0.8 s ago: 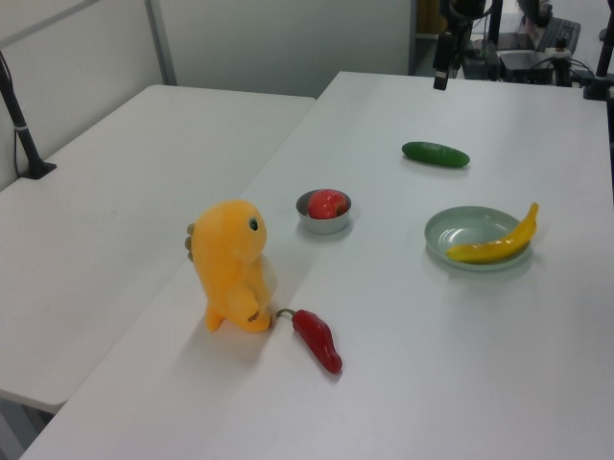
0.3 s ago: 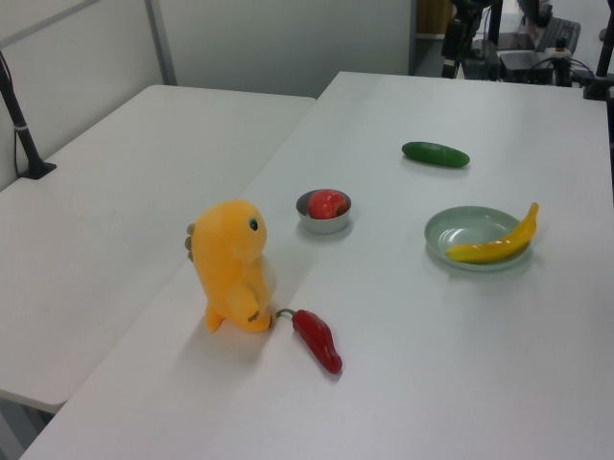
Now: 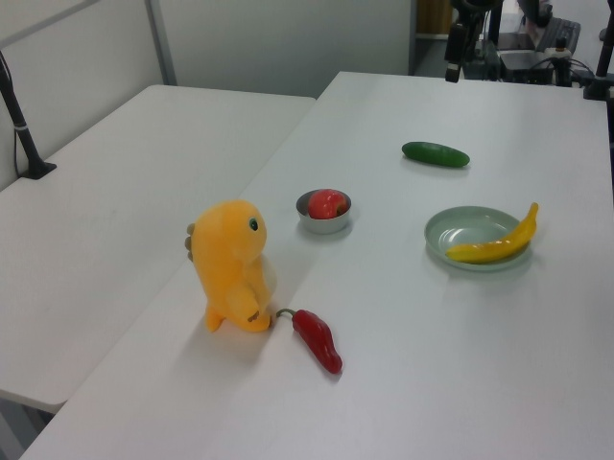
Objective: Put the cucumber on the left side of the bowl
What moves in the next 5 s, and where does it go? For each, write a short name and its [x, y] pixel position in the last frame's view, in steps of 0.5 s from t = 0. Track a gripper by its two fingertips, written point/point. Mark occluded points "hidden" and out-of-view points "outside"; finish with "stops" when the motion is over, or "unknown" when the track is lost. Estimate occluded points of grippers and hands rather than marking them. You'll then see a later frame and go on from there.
gripper: [465, 61]/[451, 80] [467, 62]/[453, 82] [467, 63]/[453, 82] [467, 63]/[453, 82] [471, 58]/[457, 77] [476, 53]/[459, 72] [462, 81]/[445, 102] [451, 108]/[437, 131] [447, 129]/[433, 151] [445, 140]/[431, 162] [442, 155]/[436, 166]

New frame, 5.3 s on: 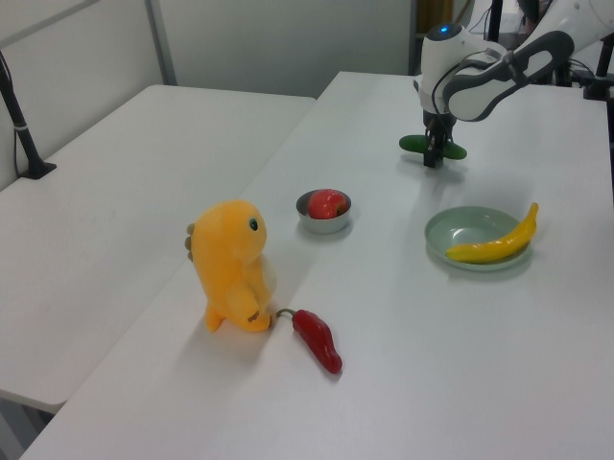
green cucumber: [433, 147] [408, 128] [380, 143] [369, 186] [345, 205] [333, 224] [325, 244] stops
gripper: [439, 159]/[436, 164] [414, 143]/[411, 148] [383, 150]/[379, 157] [374, 204]/[367, 211] [350, 222]/[342, 230] [329, 223]/[320, 233] [330, 230]/[316, 249] [329, 227]/[314, 247] [348, 178]/[328, 205] [407, 136]/[389, 163] [437, 91]/[418, 107]

